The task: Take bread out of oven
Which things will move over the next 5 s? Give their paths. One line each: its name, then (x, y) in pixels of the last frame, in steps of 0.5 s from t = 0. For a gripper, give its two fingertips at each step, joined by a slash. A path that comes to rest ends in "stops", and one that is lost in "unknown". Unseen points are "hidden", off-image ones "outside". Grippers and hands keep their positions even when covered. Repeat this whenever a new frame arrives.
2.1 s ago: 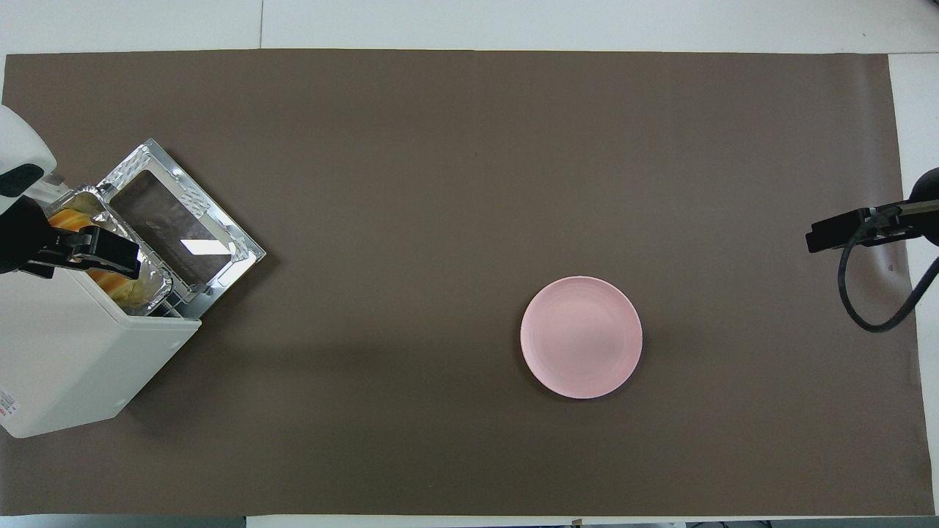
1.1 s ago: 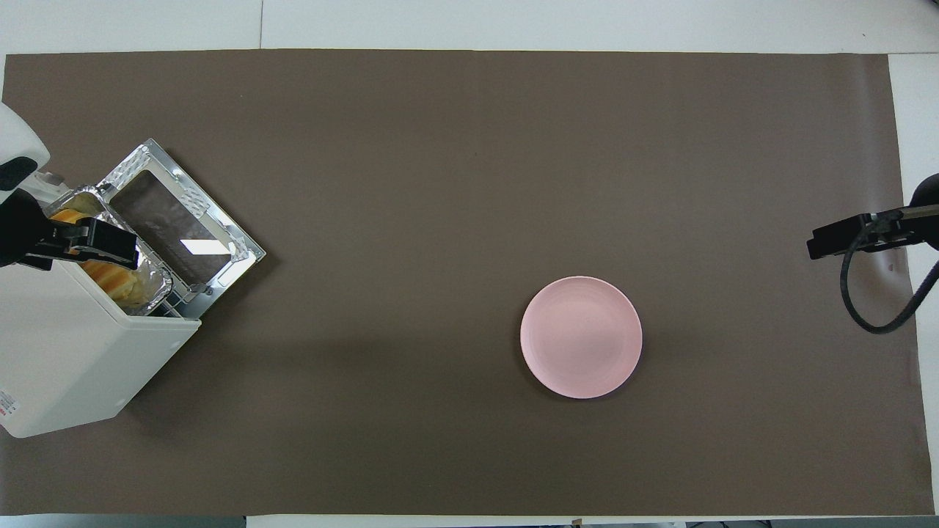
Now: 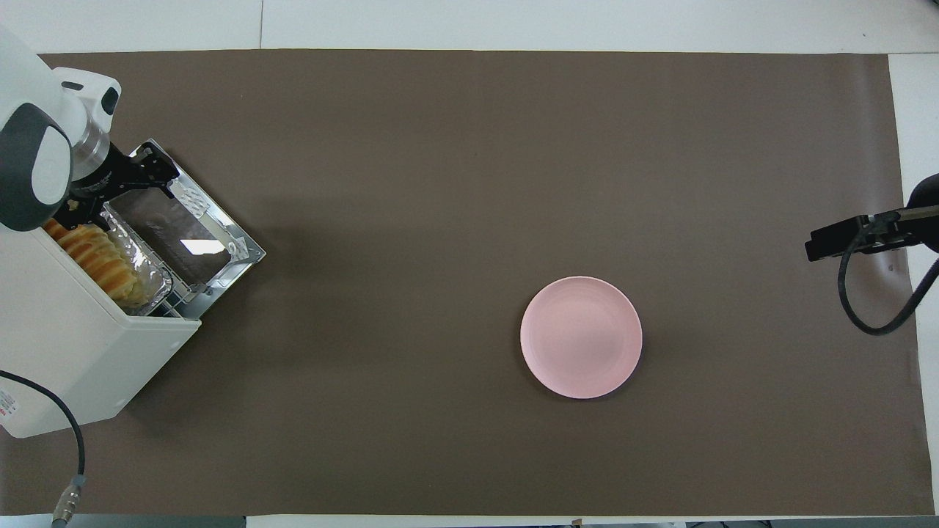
foil tray: (107, 255) (107, 255) (114, 254) (129, 238) (278, 229) (363, 253) (394, 272) stops
golden ridged bread loaf: (95, 257) (95, 257) (103, 254) (121, 227) hidden hidden (394, 259) stops
robot's left gripper: (163, 192)/(104, 222) (177, 219)/(125, 250) (170, 238)/(148, 252) (171, 222)/(170, 222) (325, 219)/(324, 220) (404, 268)/(402, 268) (432, 279)/(410, 280) (358, 218)/(297, 233) (173, 239)/(101, 257) (151, 276)/(76, 291) (149, 290)/(73, 304)
robot's right gripper: (891, 240)/(814, 250) (891, 240)/(814, 251) (892, 240)/(815, 250) (892, 243)/(815, 253) (907, 245)/(830, 252) (910, 245)/(833, 252) (910, 247)/(832, 254) (876, 247)/(799, 255) (697, 243)/(626, 243) (565, 250)/(504, 243) (481, 238)/(428, 227)

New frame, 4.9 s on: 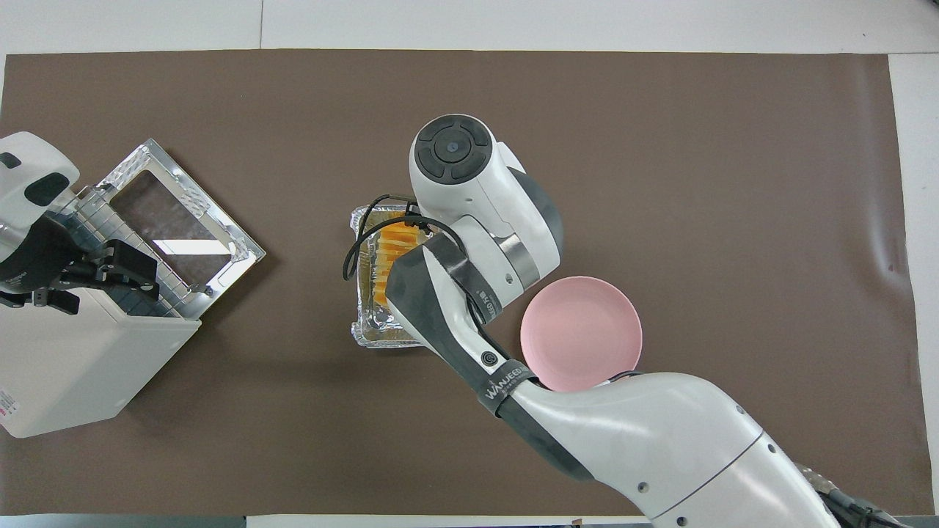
foil tray: (396, 276) (396, 276) (396, 276) (398, 274) (469, 215) (582, 175) (625, 173) (632, 175) stops
golden ridged bread loaf: (396, 264) (396, 264) (396, 264) (398, 263) (469, 204) (577, 167) (615, 164) stops
robot's right gripper: (488, 239)/(434, 228) (460, 249)/(409, 244) (447, 247)/(425, 247) (436, 245)/(435, 245) (505, 197)/(504, 197) (627, 145)/(626, 145) (658, 150)/(657, 150) (663, 152)/(656, 152) (693, 152)/(645, 152) (660, 152)/(607, 153) (651, 164)/(603, 164)

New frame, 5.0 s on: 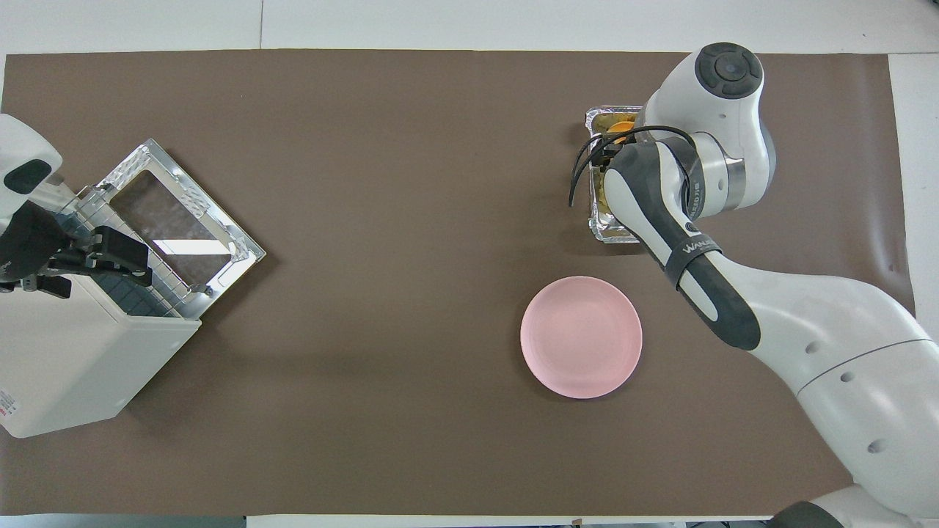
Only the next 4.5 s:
golden ridged bread loaf: (621, 166) (619, 166) (623, 167) (627, 187) (609, 255) (581, 335) stops
robot's right gripper: (651, 164)/(603, 164) (623, 165)/(611, 165) (627, 167)/(622, 167) (645, 166)/(639, 166) (600, 273)/(593, 273) (583, 335)/(577, 335) (591, 336)/(573, 335) (666, 275)/(606, 270) (825, 252)/(754, 257) (899, 259)/(821, 263)

